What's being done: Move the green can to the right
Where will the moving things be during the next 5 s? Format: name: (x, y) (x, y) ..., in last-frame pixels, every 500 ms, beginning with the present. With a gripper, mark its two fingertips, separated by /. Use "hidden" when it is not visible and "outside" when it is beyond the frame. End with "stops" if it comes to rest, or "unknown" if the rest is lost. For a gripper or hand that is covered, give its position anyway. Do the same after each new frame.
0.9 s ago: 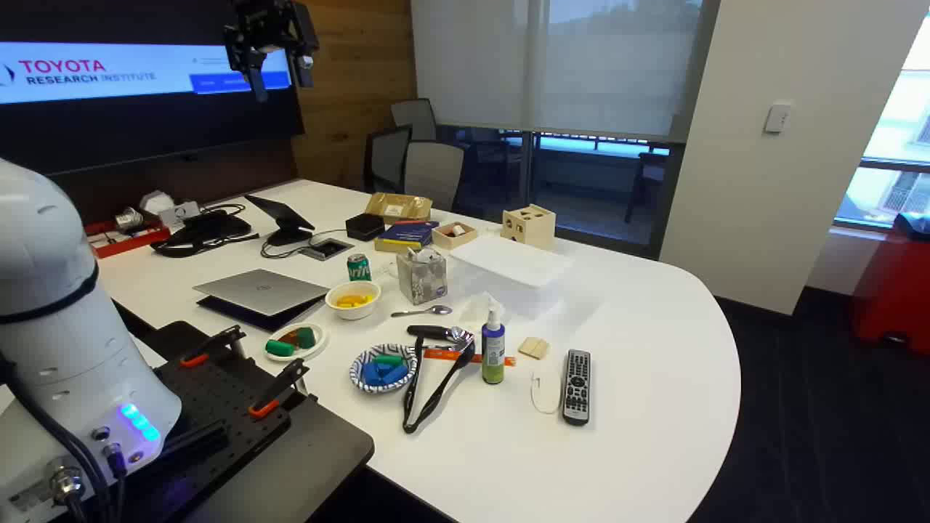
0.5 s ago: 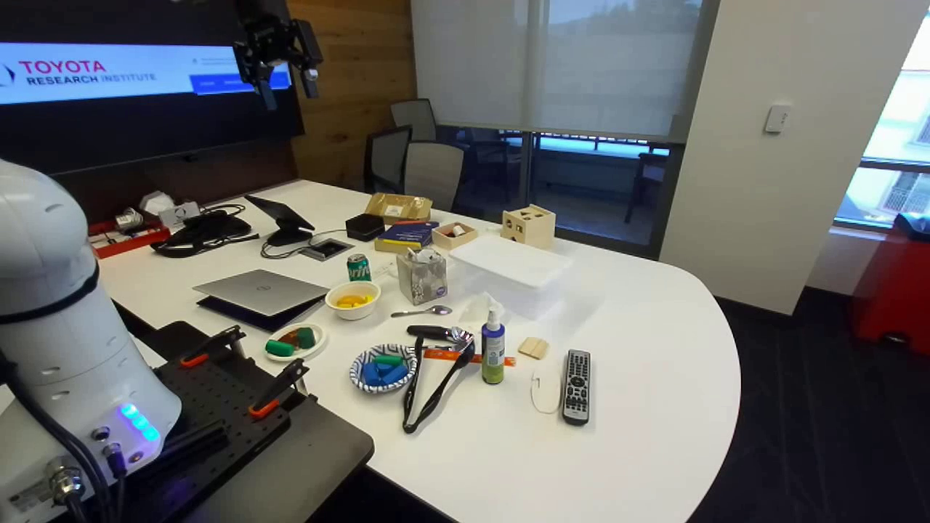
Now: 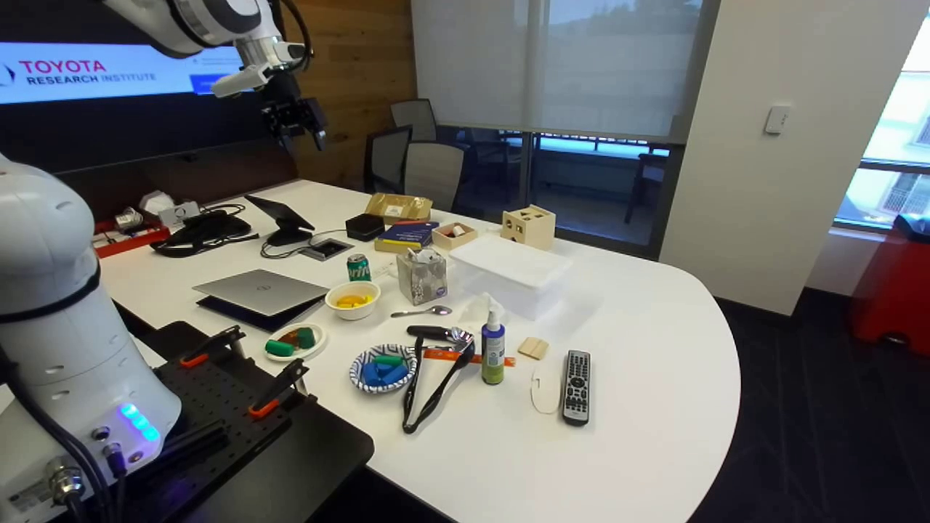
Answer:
green soda can: (359, 270) (359, 270) (359, 270) (359, 270) (359, 270) (359, 270) (359, 269) (360, 263) (362, 248) (366, 236) (380, 258)
gripper: (323, 149)/(295, 154) (328, 202)/(304, 203) (343, 241)/(323, 239) (355, 247)/(337, 243) (361, 260)/(344, 254) (362, 265)/(346, 258) (363, 268)/(350, 263) (363, 267)/(352, 263) (364, 237)/(353, 232) (367, 221)/(356, 219) (378, 245)/(370, 239)

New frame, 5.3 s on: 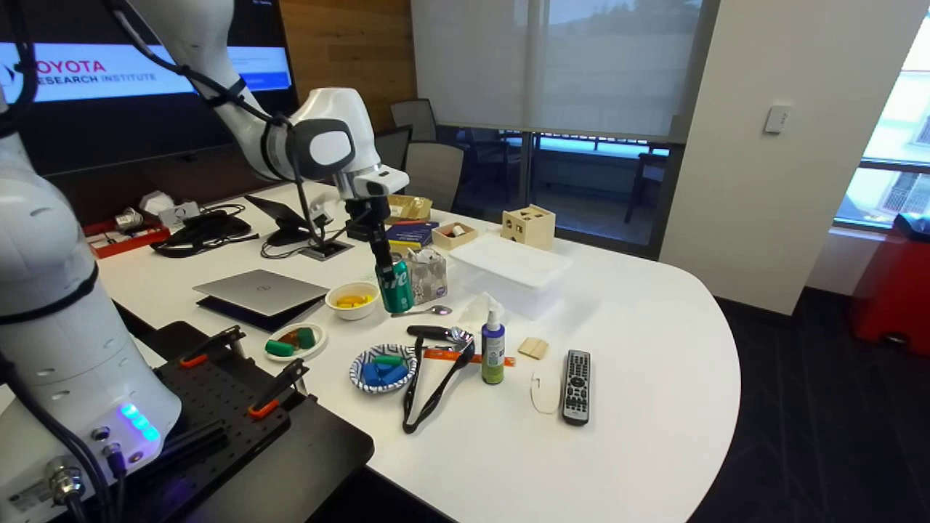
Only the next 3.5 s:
green soda can: (395, 286) (420, 327) (440, 336) (455, 349) (469, 379) (499, 392) stops
gripper: (392, 277)/(387, 264) (418, 335)/(419, 311) (427, 339)/(432, 314) (450, 348)/(453, 324) (464, 381)/(466, 358) (470, 387)/(473, 355) (468, 367)/(470, 336) (463, 320)/(458, 297)

